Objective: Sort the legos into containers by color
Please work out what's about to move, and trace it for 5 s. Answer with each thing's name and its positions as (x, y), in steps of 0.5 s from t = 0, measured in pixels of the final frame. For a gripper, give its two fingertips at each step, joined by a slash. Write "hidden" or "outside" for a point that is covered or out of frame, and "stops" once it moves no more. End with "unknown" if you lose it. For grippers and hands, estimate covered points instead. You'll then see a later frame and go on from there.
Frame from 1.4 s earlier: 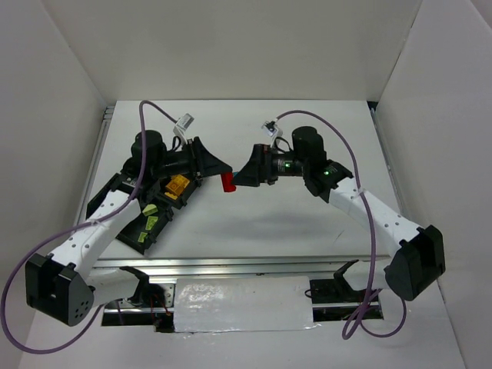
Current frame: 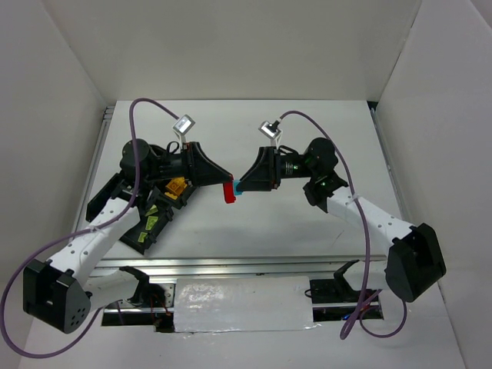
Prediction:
red lego brick: (229, 191) (216, 177) (158, 157) (150, 158) (152, 162) hidden (161, 165) hidden hidden (161, 165) (161, 165)
small cyan lego brick: (238, 188) (252, 180) (260, 182) (263, 187) (263, 187) (255, 175) (251, 174) (247, 178) (246, 175) hidden (127, 193)
robot's left gripper: (232, 177)/(231, 178) (219, 165)/(220, 167) (142, 143)/(151, 137) (130, 150)/(138, 145) (134, 147)/(156, 133) (204, 150)/(220, 169) (238, 163)/(247, 189) (250, 174)/(252, 187) (232, 161)/(240, 170) (106, 176)/(117, 170) (97, 192)/(118, 176)
robot's right gripper: (236, 187)/(234, 185) (252, 177)/(251, 176) (258, 180)/(261, 180) (264, 189)/(267, 189) (261, 189)/(265, 188) (253, 172)/(255, 176) (250, 171)/(249, 178) (244, 177)/(244, 184) (249, 167)/(250, 184) (259, 178)/(269, 192) (261, 182)/(272, 194)

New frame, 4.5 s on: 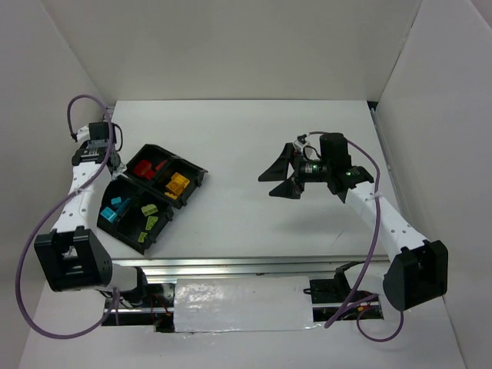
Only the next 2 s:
robot's left gripper: (104, 179)/(115, 172) (96, 191)/(118, 175) (100, 178)/(128, 163) (83, 238)/(112, 220) (77, 246)/(107, 229)
robot's right gripper: (259, 178)/(269, 192) (261, 182)/(272, 194) (309, 159)/(335, 166) (385, 208)/(416, 217) (380, 211)/(412, 220)

